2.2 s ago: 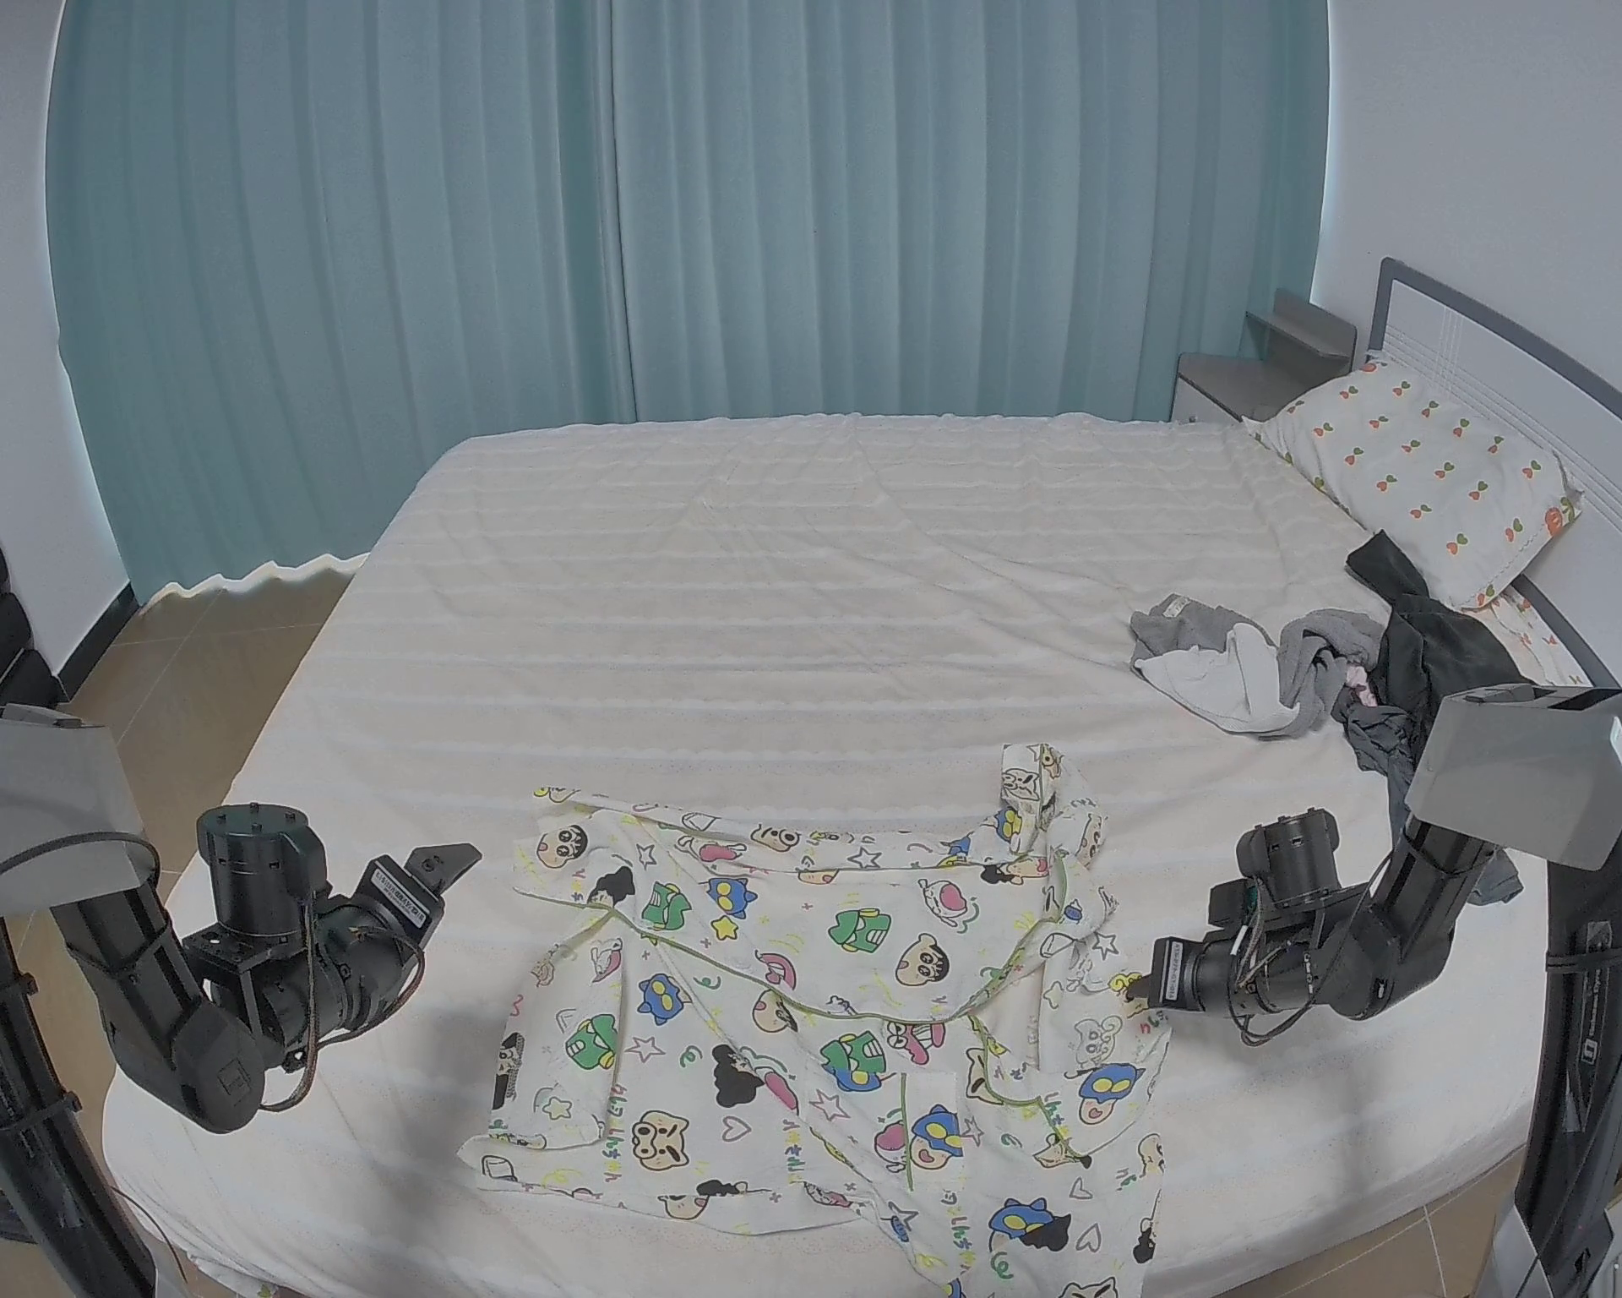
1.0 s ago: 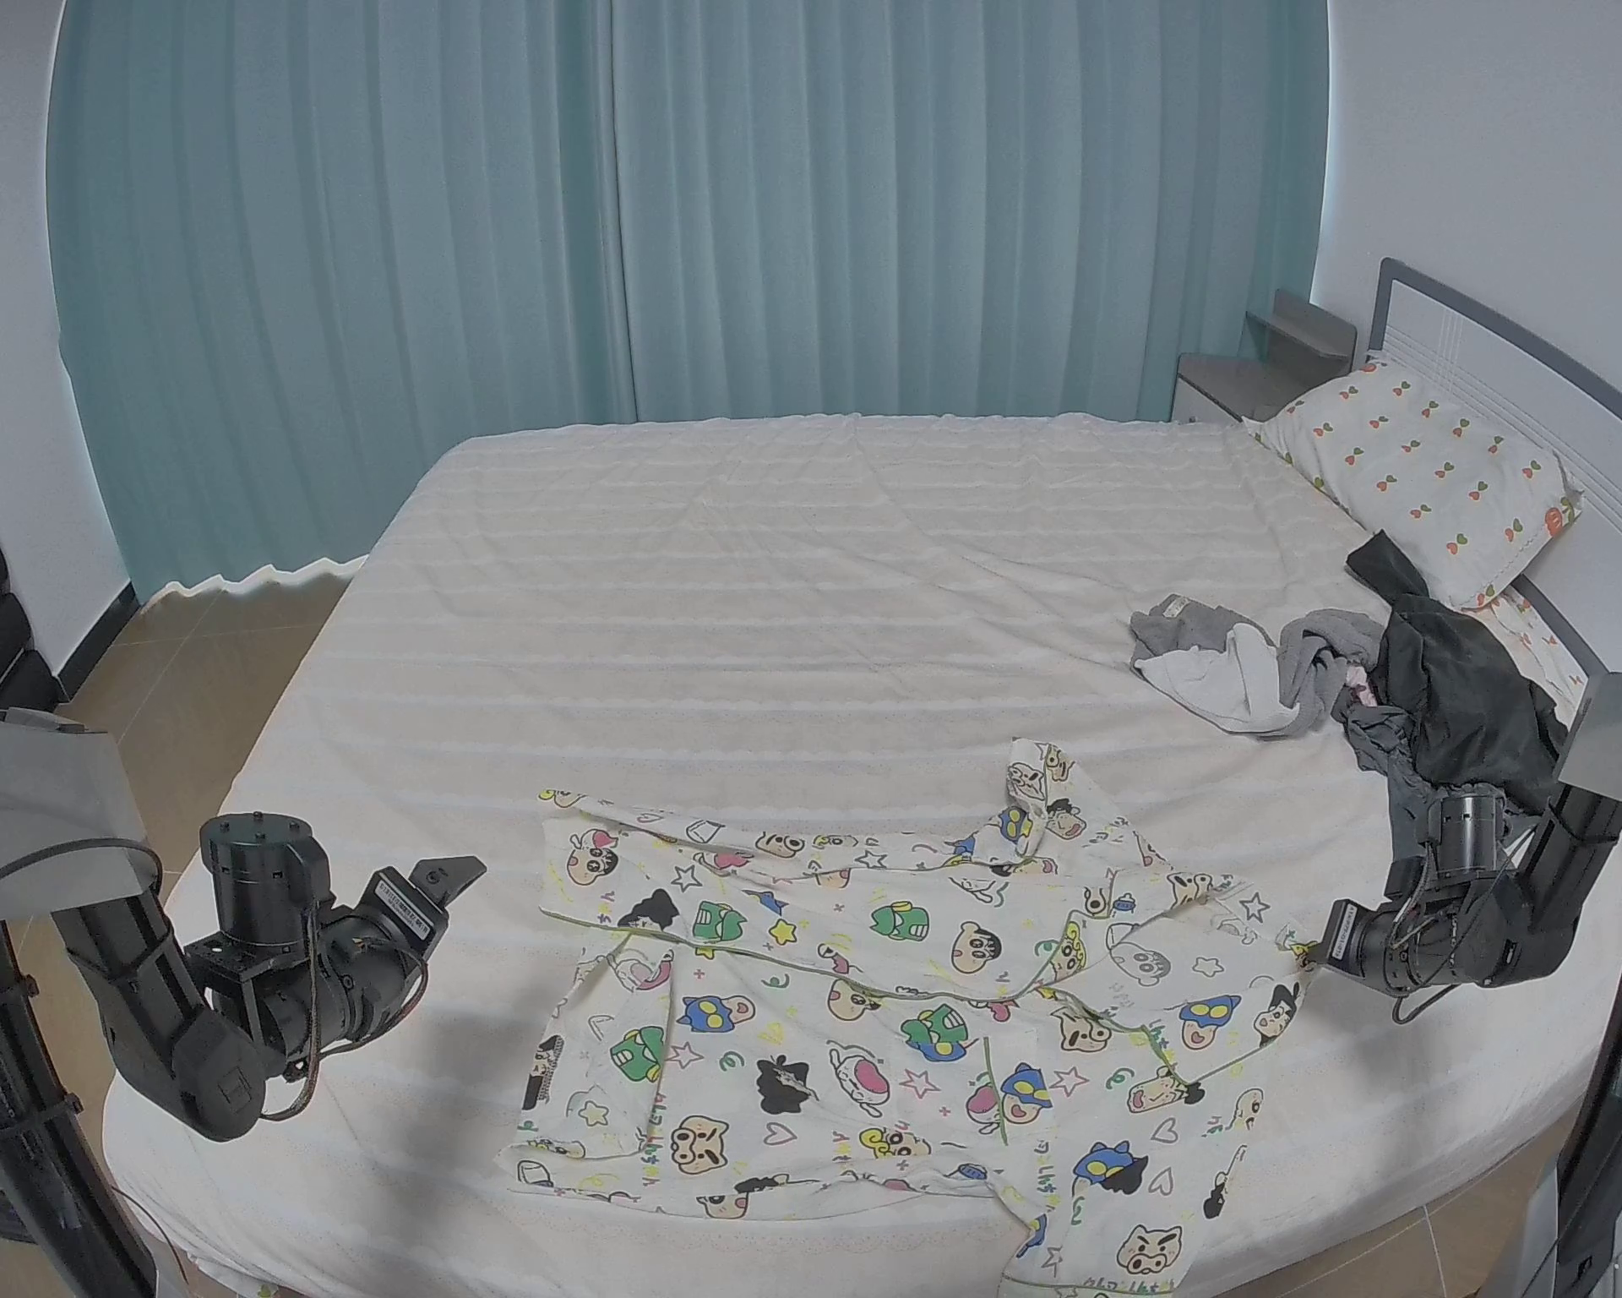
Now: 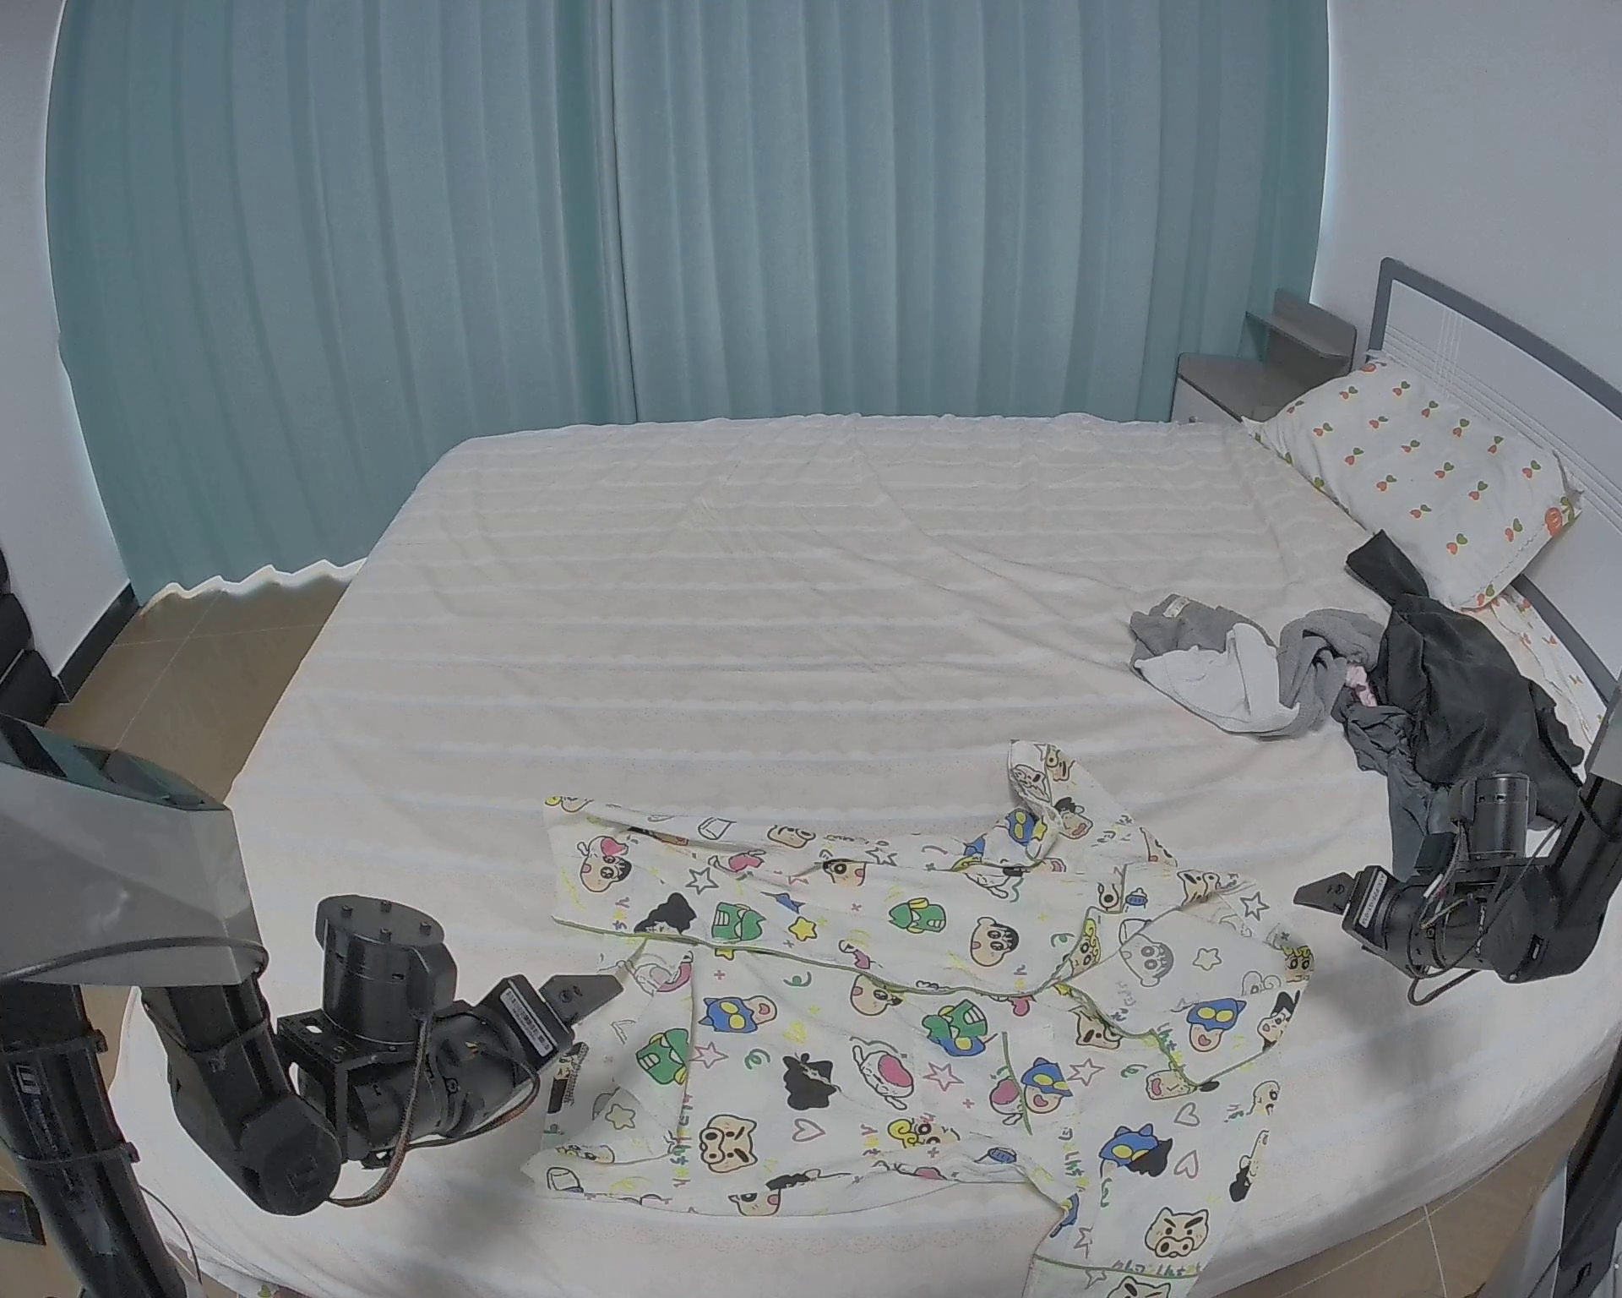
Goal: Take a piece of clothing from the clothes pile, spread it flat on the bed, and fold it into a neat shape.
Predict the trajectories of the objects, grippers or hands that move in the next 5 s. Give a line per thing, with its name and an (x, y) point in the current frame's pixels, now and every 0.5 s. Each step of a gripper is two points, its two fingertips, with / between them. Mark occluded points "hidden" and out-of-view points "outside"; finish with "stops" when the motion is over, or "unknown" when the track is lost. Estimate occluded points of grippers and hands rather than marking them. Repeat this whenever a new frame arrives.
robot's left gripper: (536, 1063)/(619, 994) (583, 1120)/(686, 1072) (614, 1083)/(716, 1032) (615, 1093)/(721, 1046) (634, 1058)/(673, 1038) (563, 991)/(566, 988) (516, 970)/(519, 968) (509, 957)/(530, 945) (460, 990)/(540, 943) (452, 1083)/(547, 1104) (501, 1129)/(581, 1195)
robot's right gripper: (1297, 890)/(1360, 940) (1281, 875)/(1329, 933) (1274, 914)/(1320, 967) (1279, 915)/(1324, 970) stops

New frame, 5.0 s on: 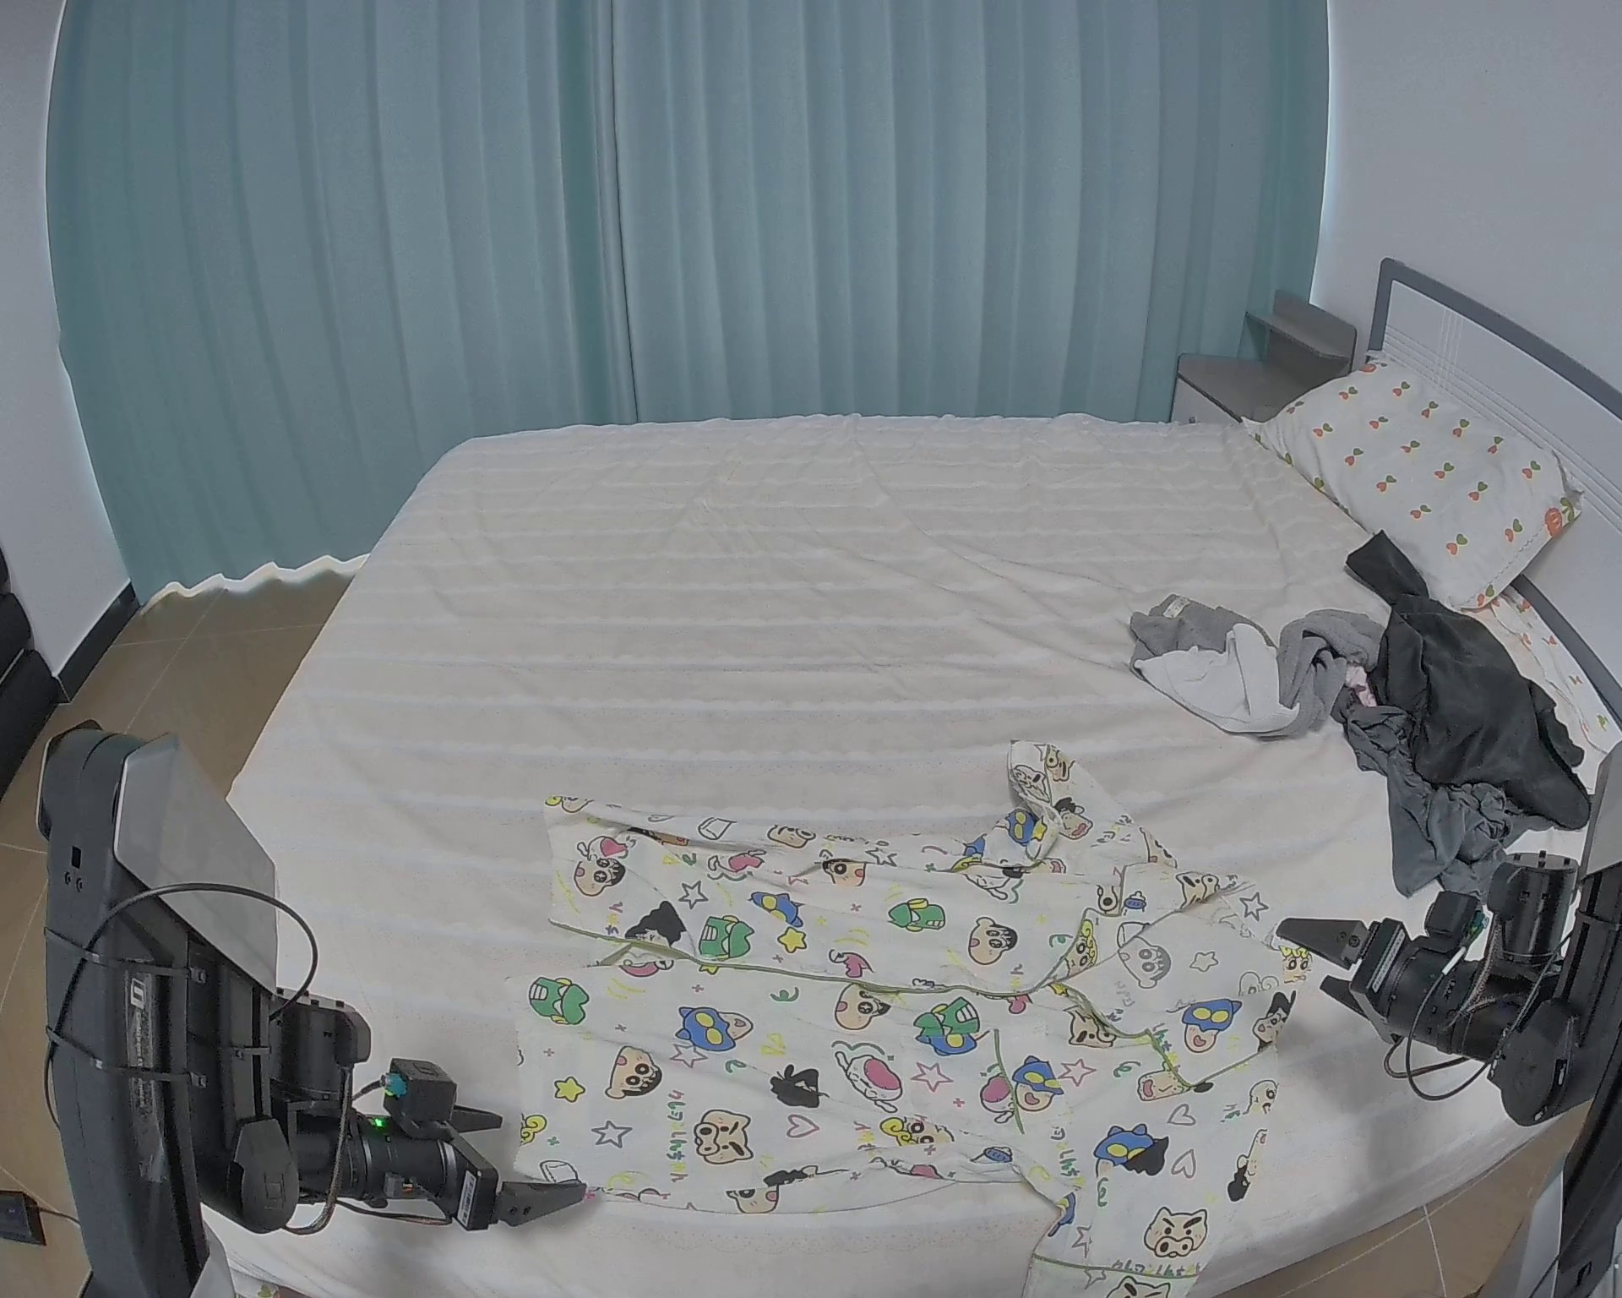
robot's left gripper: (501, 1129)/(581, 1195) (499, 1152)/(581, 1220) (500, 1151)/(586, 1219) (552, 1178)/(558, 1182) (533, 1196)/(536, 1199) (497, 1219)/(501, 1222) (448, 1210)/(508, 1270) (418, 1165)/(492, 1224) (384, 1056)/(471, 1052) (443, 928)/(539, 889) (486, 908)/(569, 838)
robot's right gripper: (1285, 927)/(1326, 982) (1284, 927)/(1324, 983) (1285, 927)/(1324, 982) (1286, 927)/(1326, 982) (1286, 927)/(1326, 983) (1285, 929)/(1326, 984) (1284, 931)/(1324, 986) (1282, 895)/(1324, 948) (1223, 849)/(1277, 899) (1165, 756)/(1217, 834) (1116, 727)/(1172, 807)

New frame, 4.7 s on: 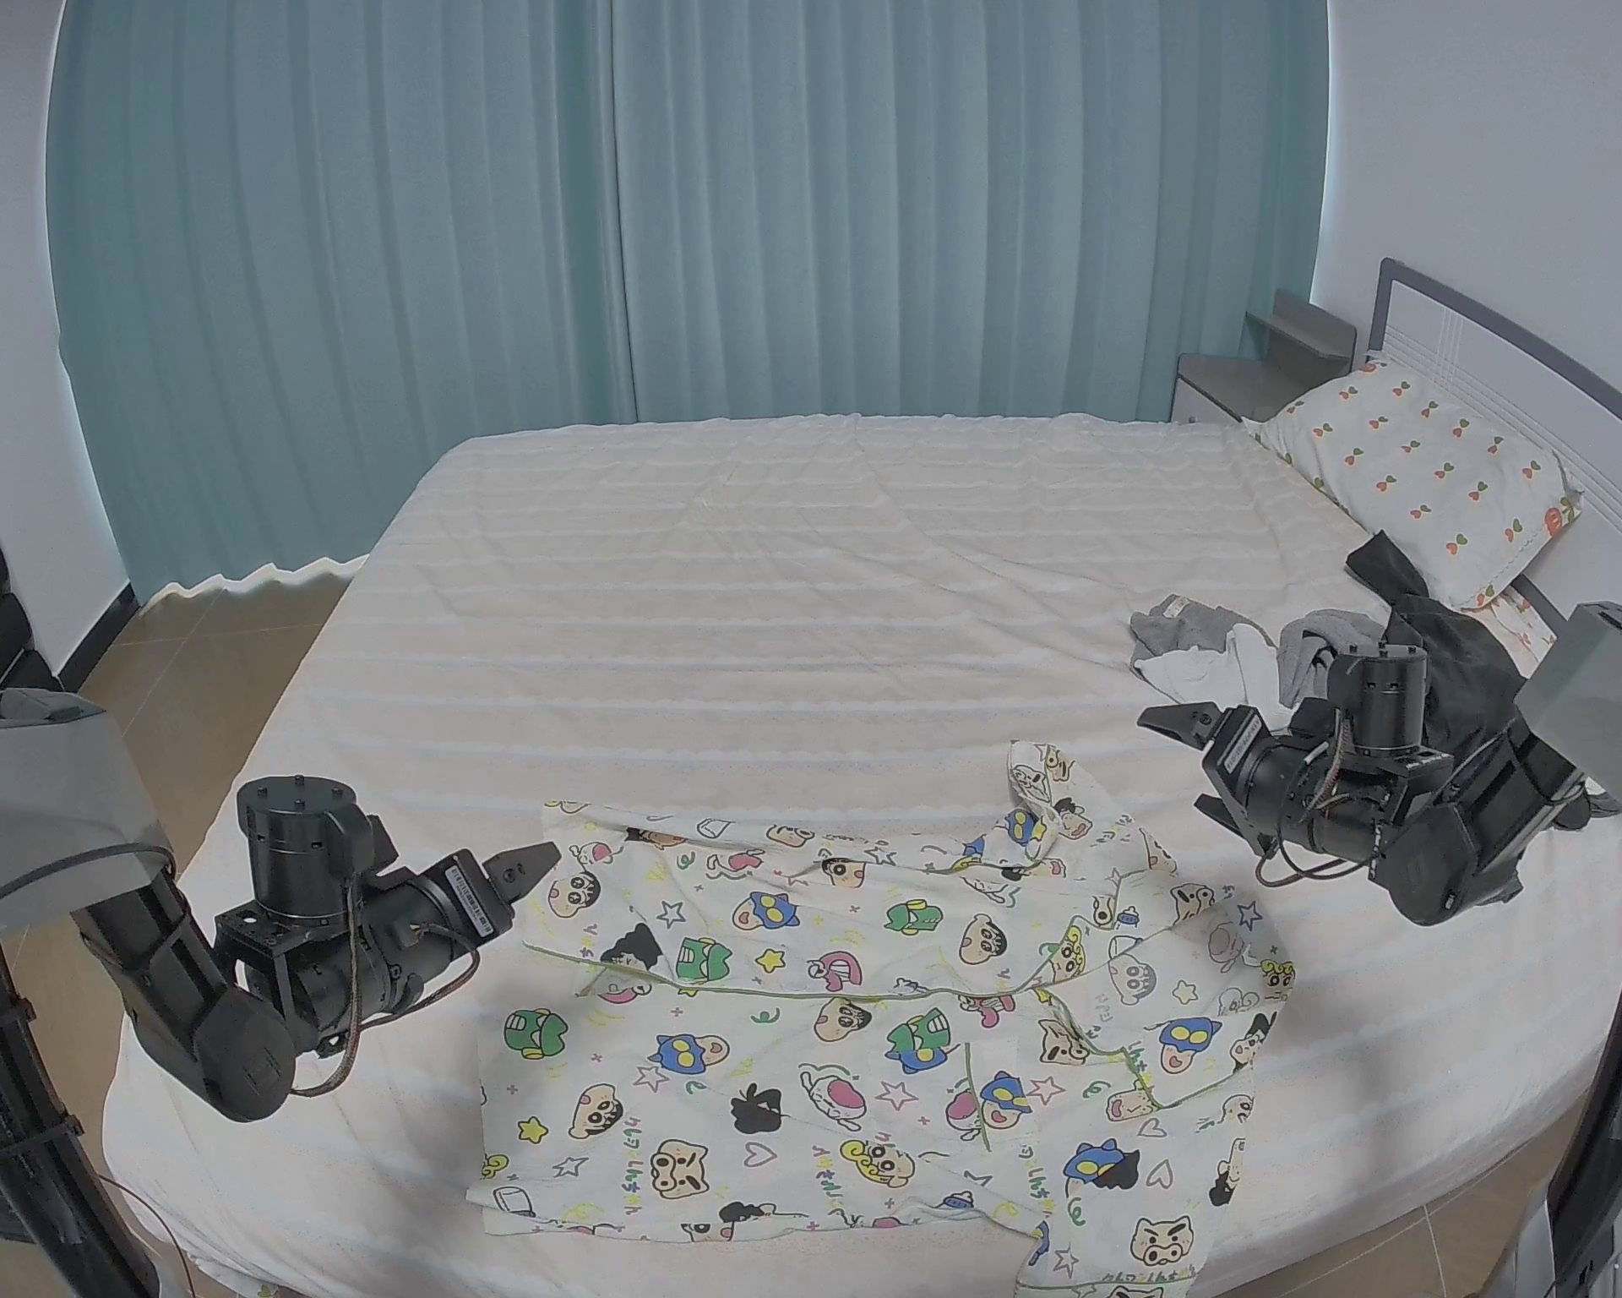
cartoon print pajama shirt: (882, 1032) (882, 1032) (886, 1057) stops
robot's left gripper: (465, 909)/(552, 849) (491, 913)/(570, 838) (493, 923)/(574, 849) (493, 941)/(574, 868) (494, 944)/(574, 872) (494, 950)/(575, 878) stops
robot's right gripper: (1143, 716)/(1197, 797) (1105, 736)/(1164, 813) (1095, 756)/(1158, 824) (1081, 783)/(1148, 837) (1099, 834)/(1107, 840) (1153, 803)/(1156, 805) (1141, 792)/(1154, 803) (1079, 788)/(1142, 831) (1101, 810)/(1104, 812) (1128, 805)/(1130, 807) (1138, 810)/(1140, 812)

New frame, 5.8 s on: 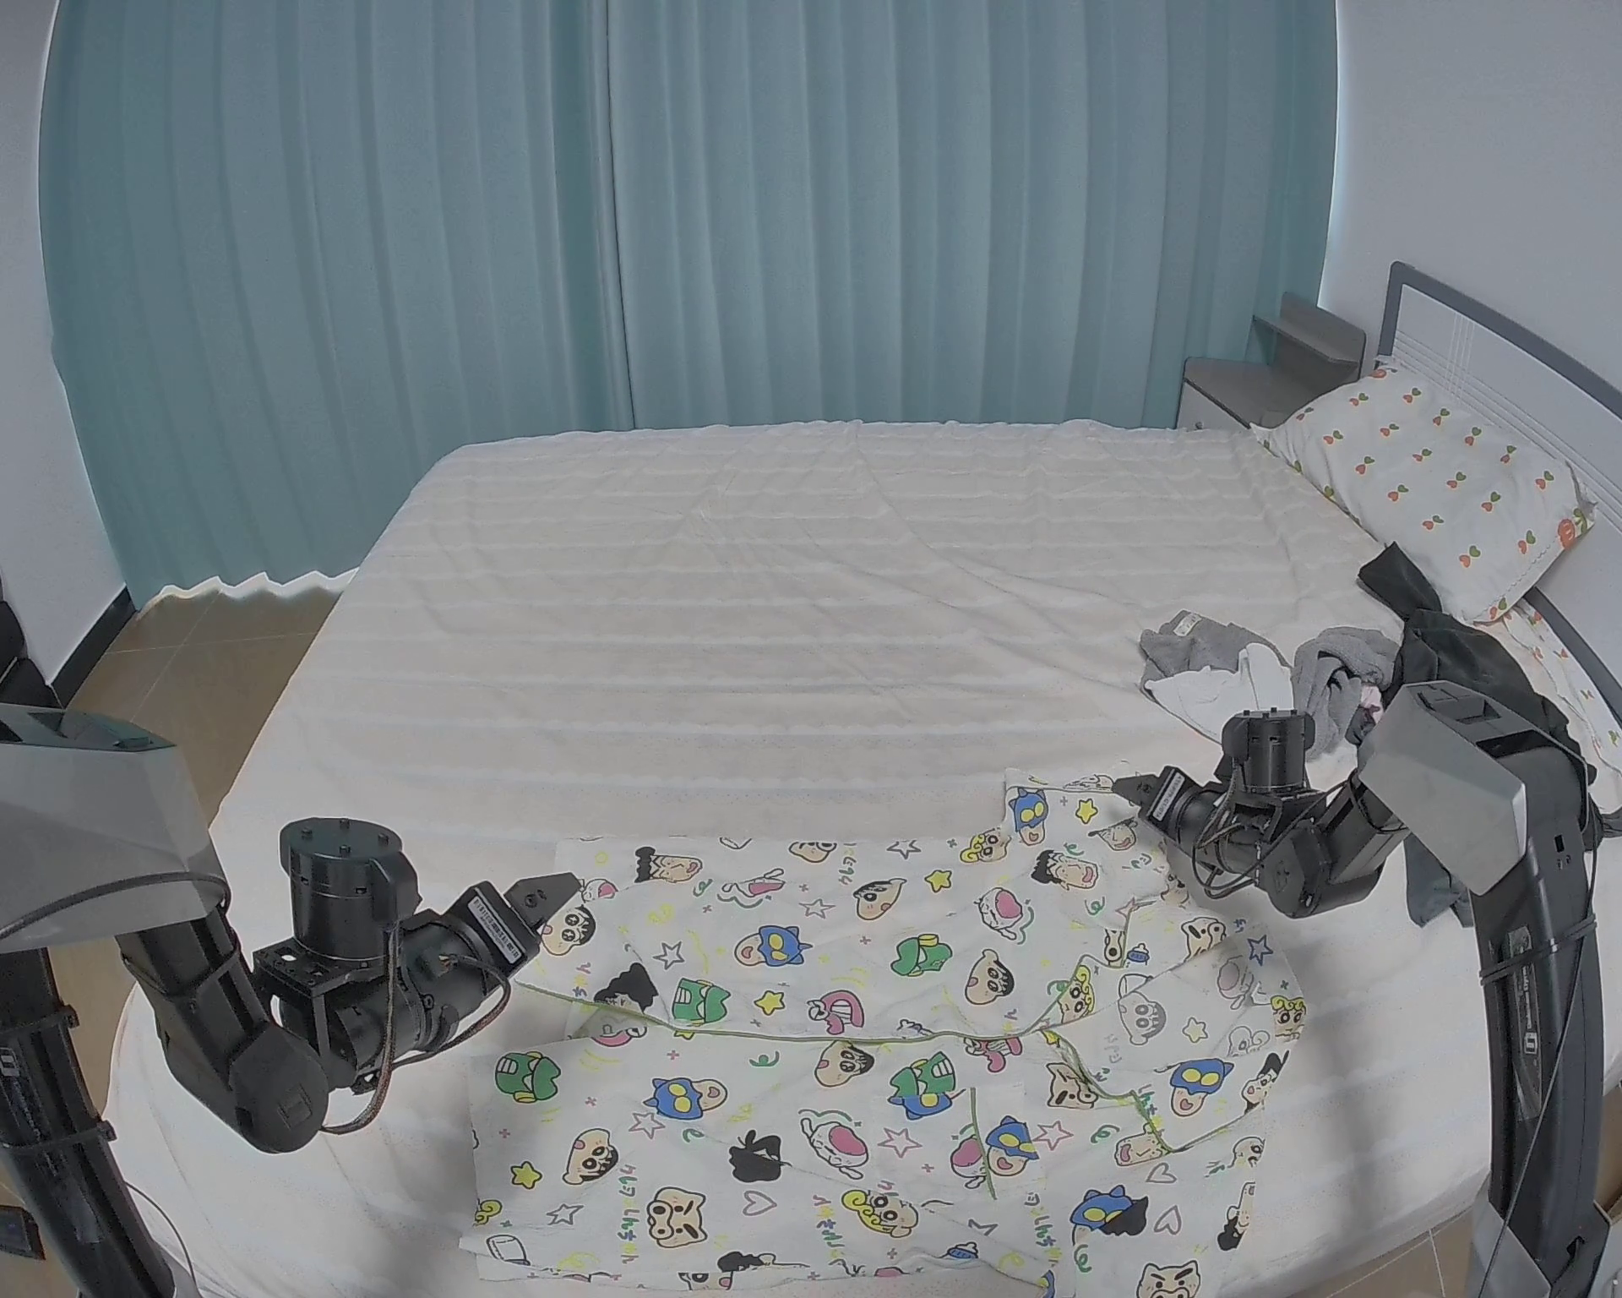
robot's left gripper: (493, 961)/(572, 889) (497, 962)/(577, 896) (508, 865)/(588, 809) (534, 856)/(616, 822) (547, 872)/(629, 839) (579, 852)/(607, 842) (568, 810)/(572, 808) (564, 792)/(568, 790) (519, 819)/(596, 782) (485, 875)/(567, 827) (438, 931)/(517, 876)
robot's right gripper: (1120, 777)/(1177, 822) (1141, 769)/(1207, 825) (1127, 775)/(1190, 832) (1114, 796)/(1178, 853) (1113, 797)/(1177, 854) (1112, 795)/(1176, 851) (1111, 795)/(1175, 851) (1111, 795)/(1175, 852) (1111, 795)/(1175, 851) (1123, 787)/(1189, 845) (1164, 883)/(1234, 932)

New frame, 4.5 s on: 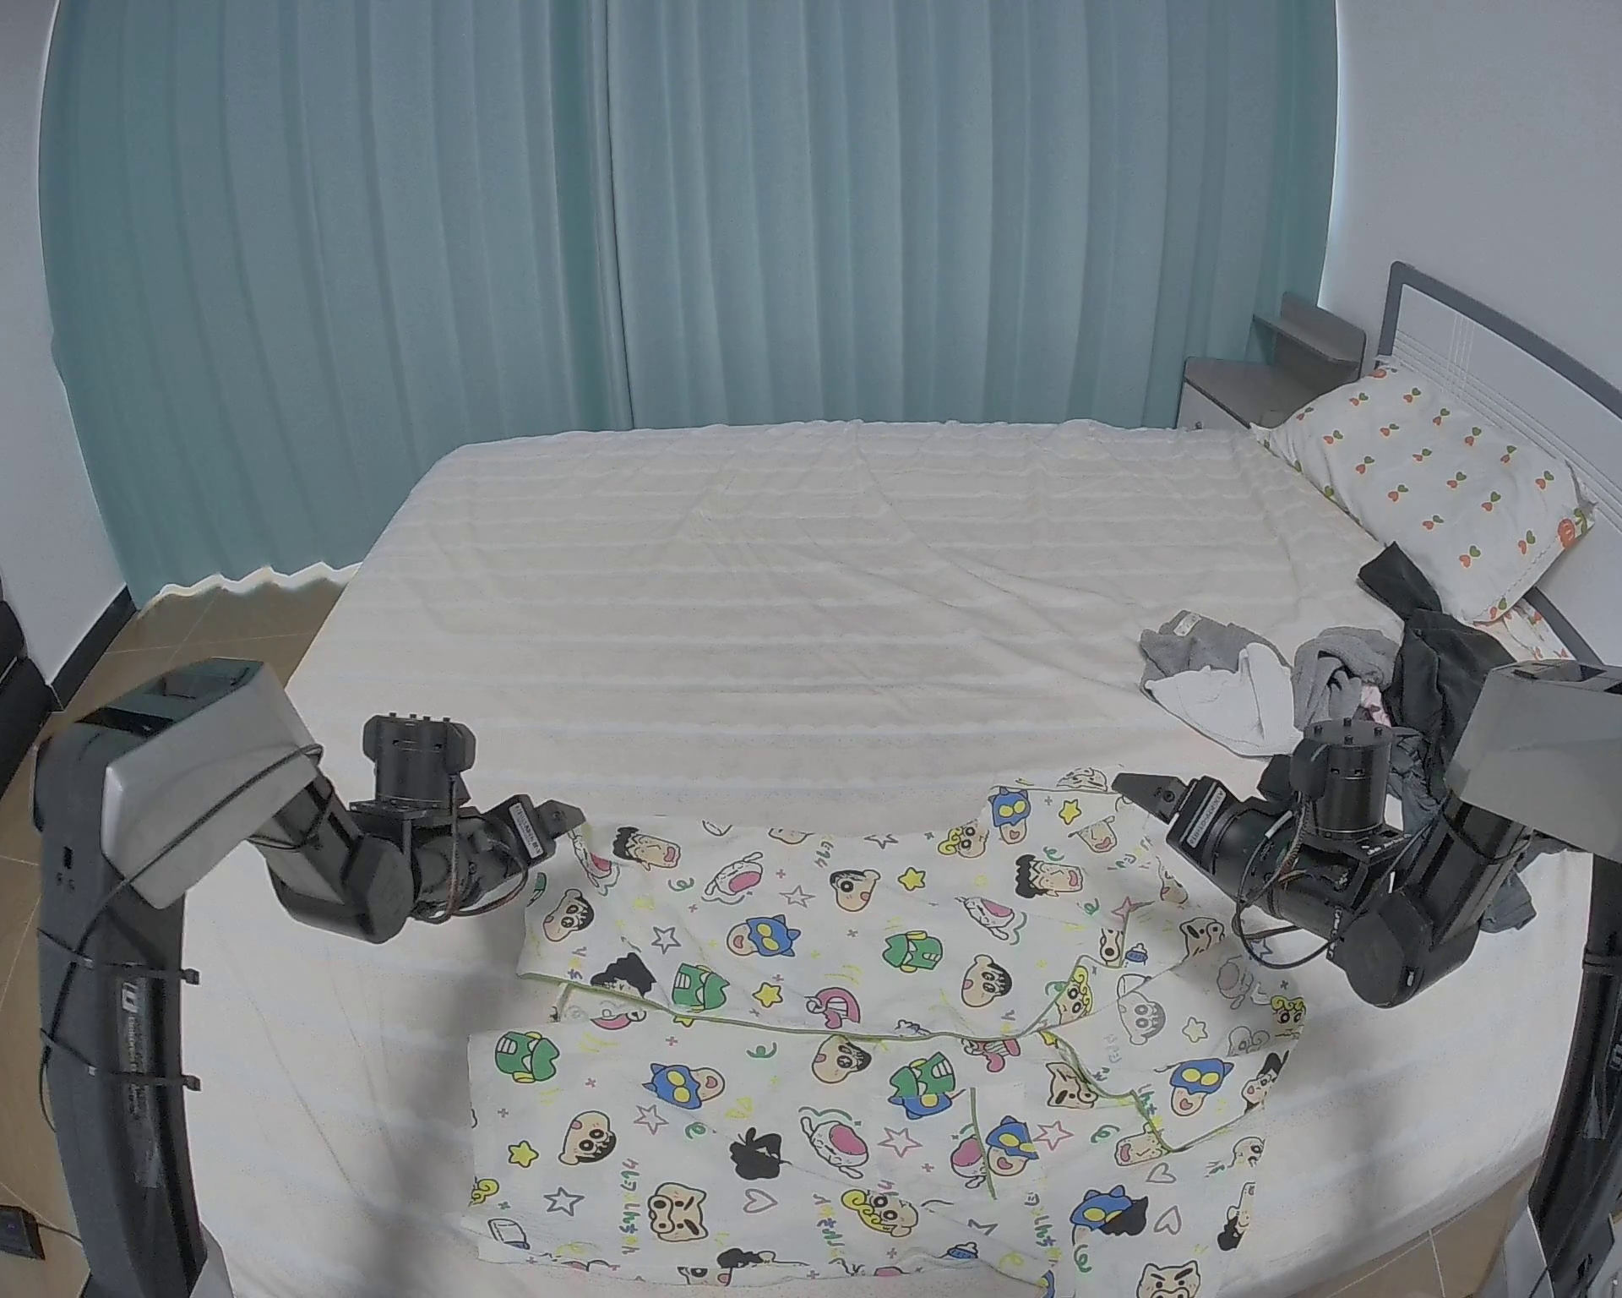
cartoon print pajama shirt: (884, 1060) (887, 1065) (887, 1065) (887, 1065) (887, 1065) (887, 1064) (884, 1060) (884, 1060) (884, 1050) (883, 1000) (881, 958)
robot's left gripper: (485, 875)/(567, 827) (438, 931)/(517, 876) (467, 892)/(545, 832) (562, 912)/(655, 867) (566, 914)/(661, 874) (580, 892)/(676, 857) (545, 772)/(625, 720) (514, 832)/(593, 770) (478, 934)/(549, 859) (479, 1018)/(541, 937) (475, 1030)/(535, 949)
robot's right gripper: (1123, 787)/(1189, 845) (1164, 883)/(1234, 932) (1164, 901)/(1230, 947) (1132, 887)/(1198, 933) (1123, 891)/(1189, 937) (1129, 887)/(1194, 934) (1130, 889)/(1195, 936) (1134, 897)/(1200, 944) (1136, 907)/(1203, 951) (1173, 948)/(1244, 1000) (1136, 1026)/(1229, 1049)

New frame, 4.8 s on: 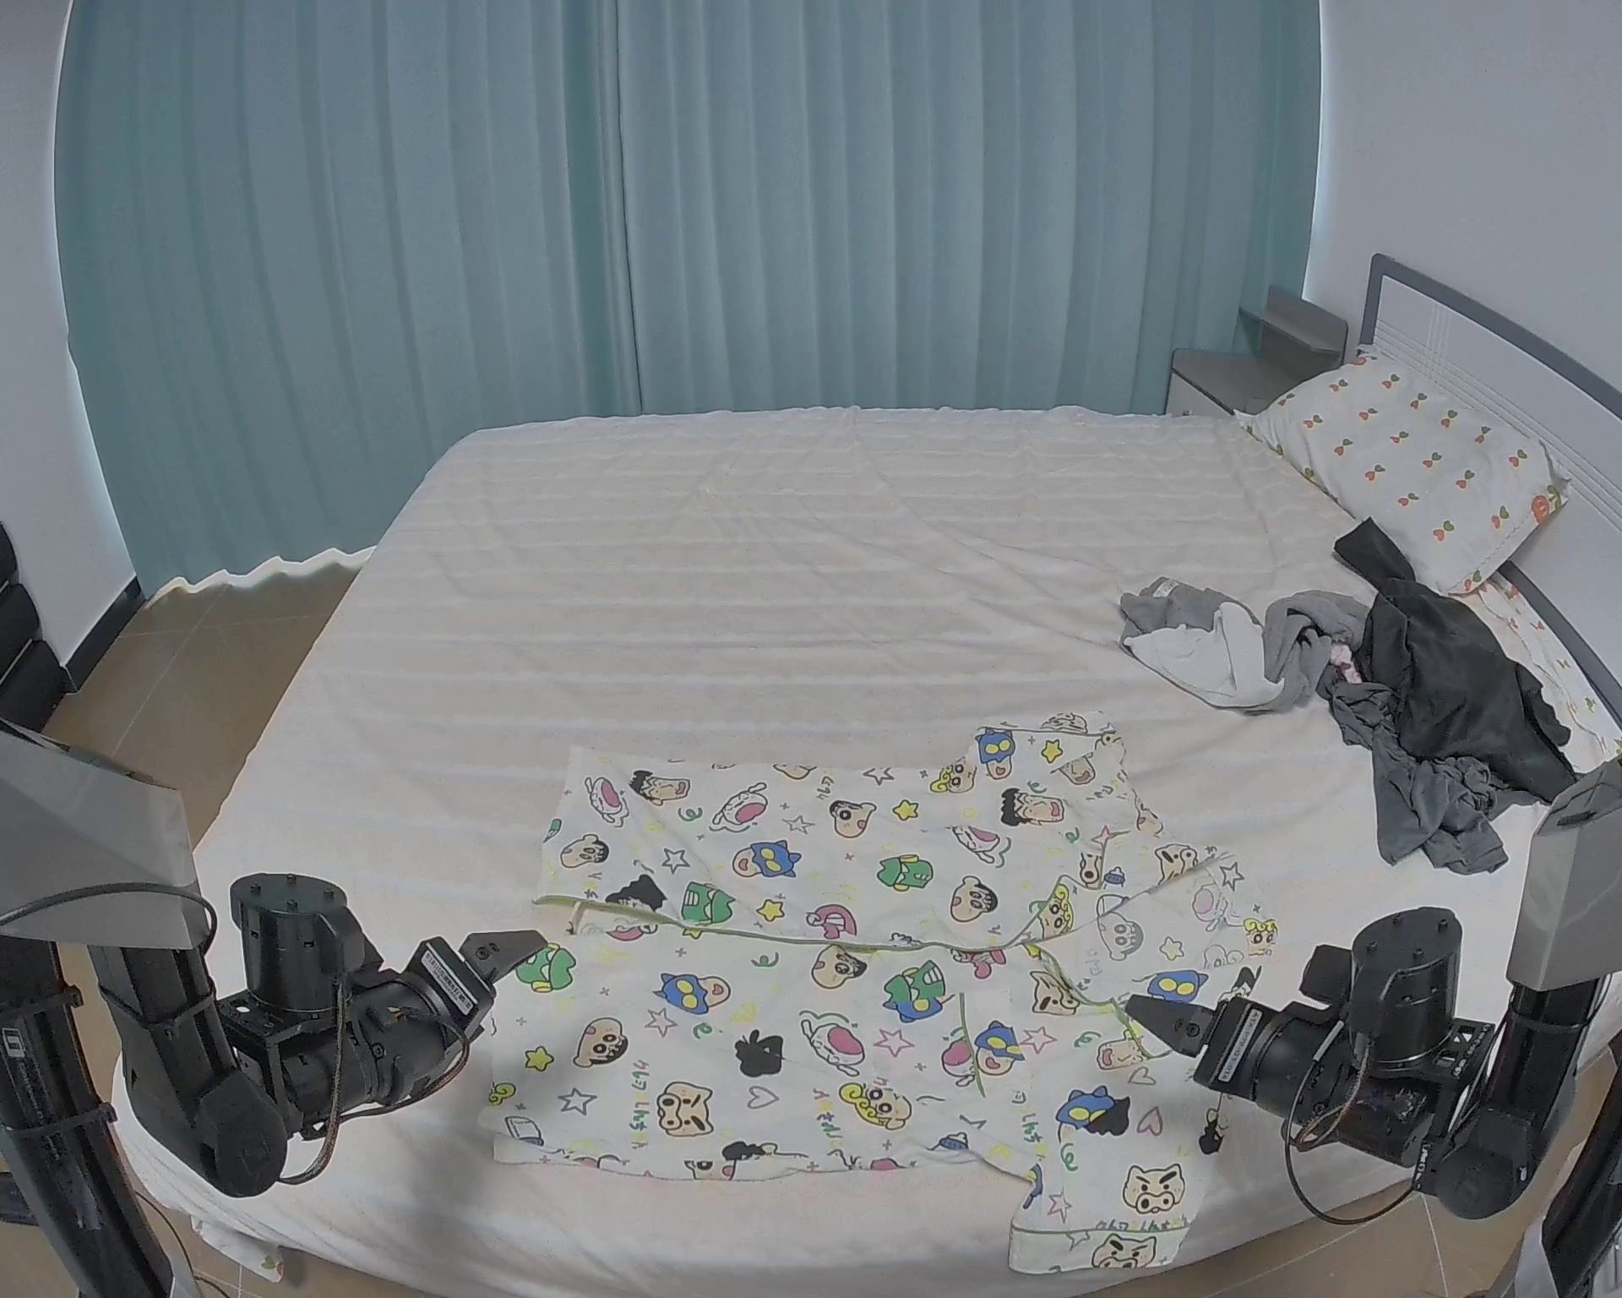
cartoon print pajama shirt: (882, 971) (880, 939) (878, 908) stops
robot's left gripper: (475, 1026)/(535, 944) (478, 1035)/(540, 955) (487, 1050)/(555, 978) (493, 1048)/(560, 979) (496, 1059)/(564, 990) stops
robot's right gripper: (1132, 1007)/(1221, 1035) (1144, 1062)/(1240, 1073) (1117, 1131)/(1215, 1118) (1114, 1128)/(1209, 1108) (1120, 1115)/(1214, 1087) (1123, 1106)/(1210, 1073) (1098, 1138)/(1172, 1099) (1110, 1142)/(1180, 1103) (1104, 1144)/(1174, 1105) (1096, 1117)/(1166, 1079) (1115, 1101)/(1128, 1094)

